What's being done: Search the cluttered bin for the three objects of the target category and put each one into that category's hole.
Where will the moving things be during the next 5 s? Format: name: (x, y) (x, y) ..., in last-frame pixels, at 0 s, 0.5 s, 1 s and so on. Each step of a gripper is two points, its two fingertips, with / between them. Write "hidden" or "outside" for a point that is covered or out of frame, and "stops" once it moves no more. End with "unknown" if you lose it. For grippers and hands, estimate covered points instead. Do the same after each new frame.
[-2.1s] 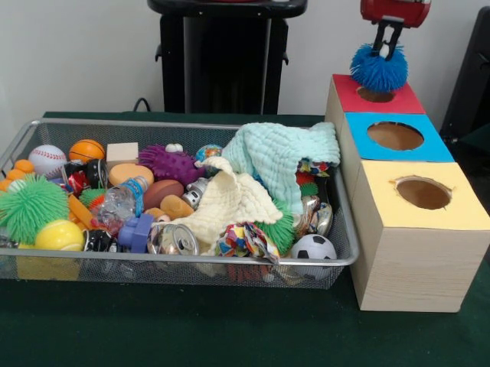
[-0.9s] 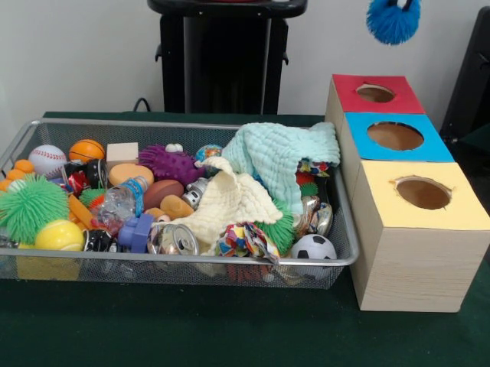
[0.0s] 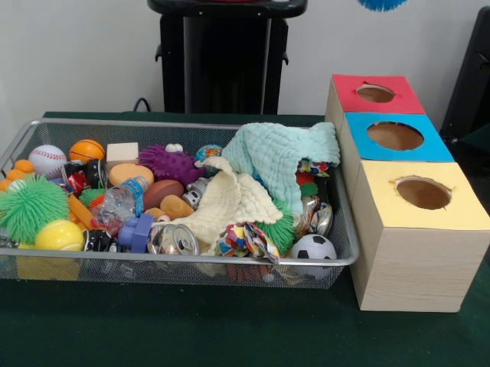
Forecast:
blue spiky ball: (382, 0) (341, 12) (328, 43) (314, 65) (297, 80) (280, 100) (268, 123) (265, 134) (206, 151) (201, 155) (201, 155)
robot gripper: outside outside (315, 36)/(332, 41) (305, 50)/(322, 55) (289, 65)/(305, 70) (274, 84)/(289, 91) (261, 108)/(276, 114) (250, 122)/(285, 127) (253, 123)/(290, 126) (255, 120)/(292, 124) (254, 119)/(292, 122)

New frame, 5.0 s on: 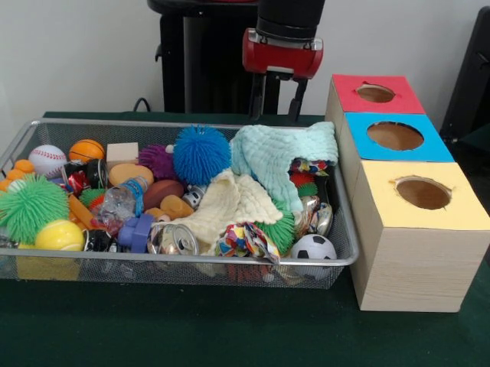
robot gripper: (254, 119)/(292, 122) (217, 122)/(257, 127) (180, 127)/(223, 131) (180, 132)/(224, 135) (200, 143)/(242, 147) (224, 156)/(264, 158) (228, 152)/(269, 153) (221, 144)/(263, 148) (221, 150)/(263, 153) (247, 154)/(288, 156) (280, 154)/(322, 156)

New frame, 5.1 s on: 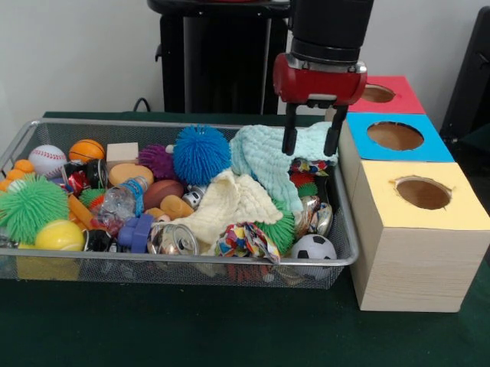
robot gripper: (287, 154)/(329, 156) (297, 151)/(338, 152) (283, 148)/(325, 151) (270, 148)/(313, 151) (251, 148)/(294, 152) (205, 158)/(248, 164) (170, 166)/(212, 173) (165, 168)/(206, 175) (164, 177)/(202, 185) (165, 193)/(201, 201) (165, 208)/(202, 215)

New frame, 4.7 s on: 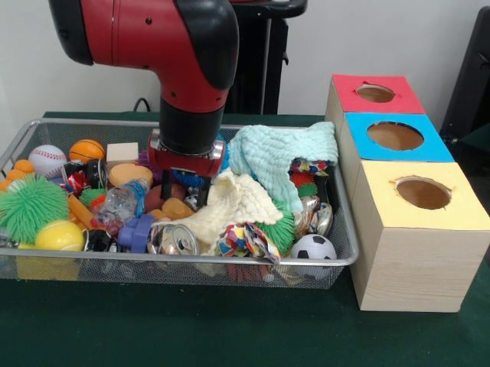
brown plush monkey: (170, 215) (171, 217) (171, 217) (167, 217) (163, 216) (166, 216) (170, 216) (175, 216) (208, 187) (255, 130) (269, 81)
robot gripper: (165, 200)/(201, 207) (165, 213)/(202, 219) (162, 218)/(201, 224) (157, 216)/(196, 222) (154, 212)/(192, 218) (160, 210)/(192, 216) (170, 211)/(193, 216) (179, 212)/(194, 216) (211, 180)/(226, 184) (259, 118)/(275, 121) (275, 64)/(292, 68)

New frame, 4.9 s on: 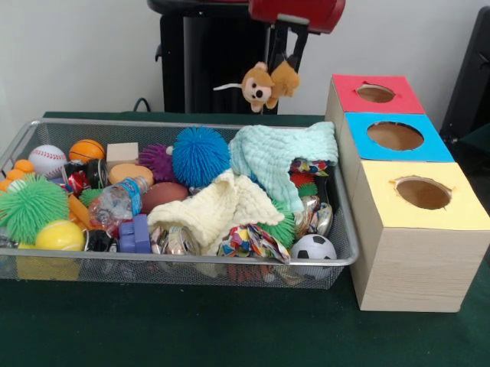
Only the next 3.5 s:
brown plush monkey: (269, 86) (269, 65) (284, 50) (299, 46) (318, 41) (343, 40) (360, 52) (353, 79)
robot gripper: (276, 69)/(292, 73) (275, 47)/(292, 51) (289, 35)/(305, 38) (304, 32)/(319, 35) (324, 29)/(338, 33) (347, 28)/(361, 32) (365, 41)/(379, 44) (358, 72)/(371, 76)

